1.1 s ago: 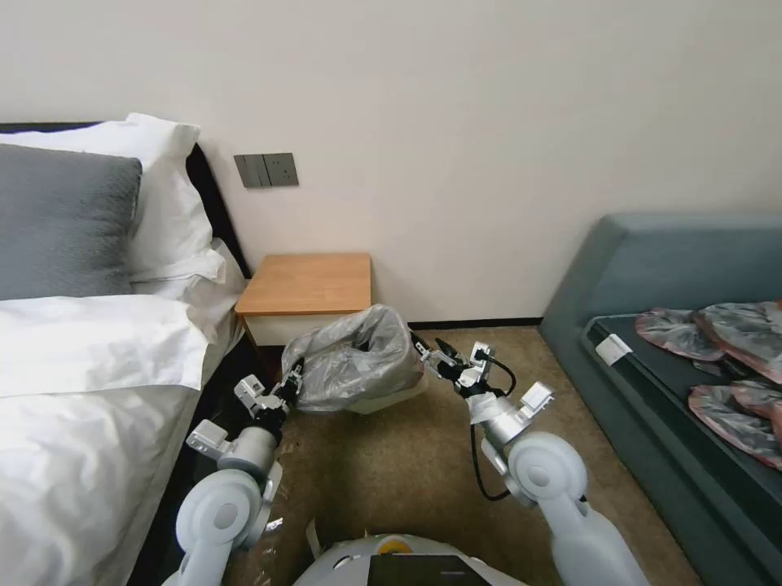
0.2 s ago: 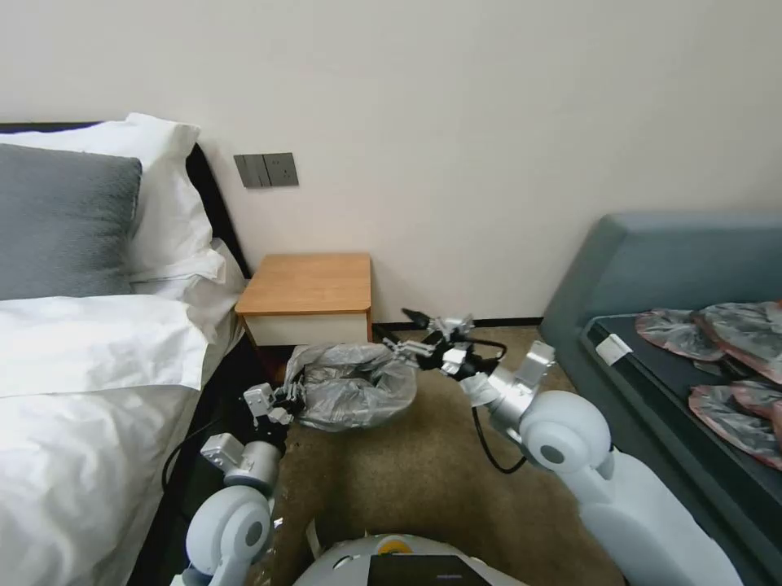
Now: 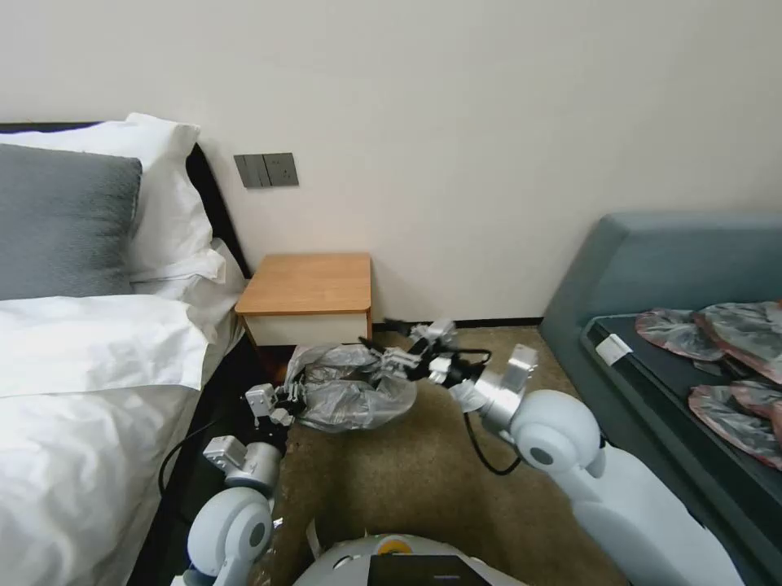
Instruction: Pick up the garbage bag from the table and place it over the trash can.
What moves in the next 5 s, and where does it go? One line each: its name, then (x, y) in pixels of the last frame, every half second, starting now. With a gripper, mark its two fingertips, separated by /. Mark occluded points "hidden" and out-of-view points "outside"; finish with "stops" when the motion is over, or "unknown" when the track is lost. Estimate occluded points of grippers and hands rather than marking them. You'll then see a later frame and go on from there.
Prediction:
trash can: (352, 389) (354, 390) (357, 391) (362, 391) (367, 392) (369, 395) (370, 397) (362, 397) (356, 398) (356, 404) (360, 417)
translucent gray garbage bag: (351, 387) (353, 388) (356, 389) (361, 389) (366, 390) (368, 392) (369, 394) (361, 394) (354, 395) (355, 401) (359, 415)
robot's left gripper: (300, 365)/(303, 364) (304, 360)/(308, 360) (307, 357)/(311, 358) (311, 352)/(315, 353) (316, 352)/(320, 353) (321, 353)/(325, 354) (322, 355)/(327, 356) (316, 359)/(319, 360) (309, 363)/(313, 364) (308, 373)/(312, 373) (305, 393)/(308, 392)
robot's right gripper: (382, 324)/(359, 343) (337, 378)/(334, 384) (336, 379)/(336, 379) (333, 385)/(333, 385) (339, 381)/(339, 382) (344, 379)/(344, 379) (347, 378)/(347, 379) (346, 381)/(346, 382) (342, 381)/(342, 381) (367, 365)/(367, 365) (416, 339)/(406, 344)

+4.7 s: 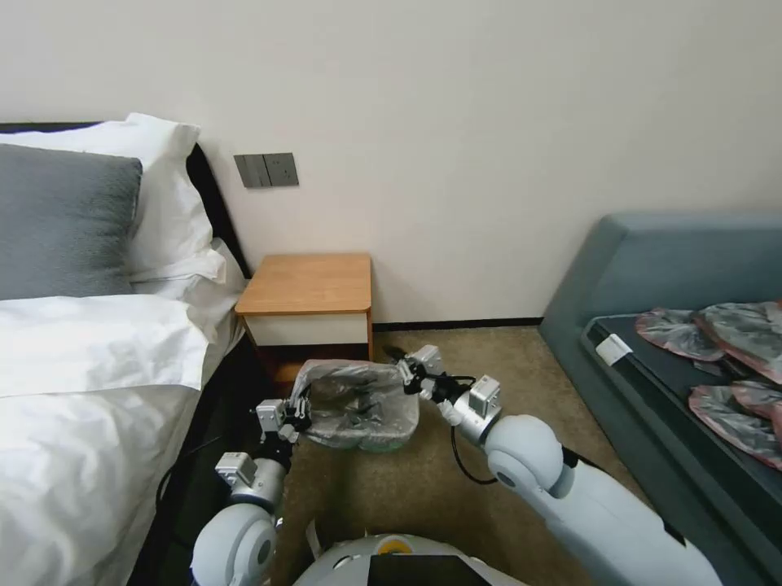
trash can: (356, 407) (363, 426) (367, 433) (371, 439) stops
translucent gray garbage bag: (356, 404) (362, 424) (366, 430) (370, 437) (373, 441) (373, 436) stops
robot's left gripper: (306, 381)/(309, 380) (310, 403)/(313, 402) (325, 420)/(328, 419) (328, 426)/(331, 425) (326, 427)/(329, 426) (319, 423)/(335, 418) (305, 425)/(341, 416) (272, 401)/(314, 395) (250, 389)/(297, 386) (222, 424)/(274, 418) (214, 418)/(271, 411)
robot's right gripper: (387, 346)/(386, 346) (436, 341)/(415, 348) (462, 347)/(419, 359) (462, 350)/(418, 362) (462, 350)/(418, 362) (461, 350)/(418, 362) (461, 351)/(417, 363) (472, 354)/(427, 364) (507, 365)/(459, 369) (517, 372)/(465, 374) (518, 392)/(465, 392)

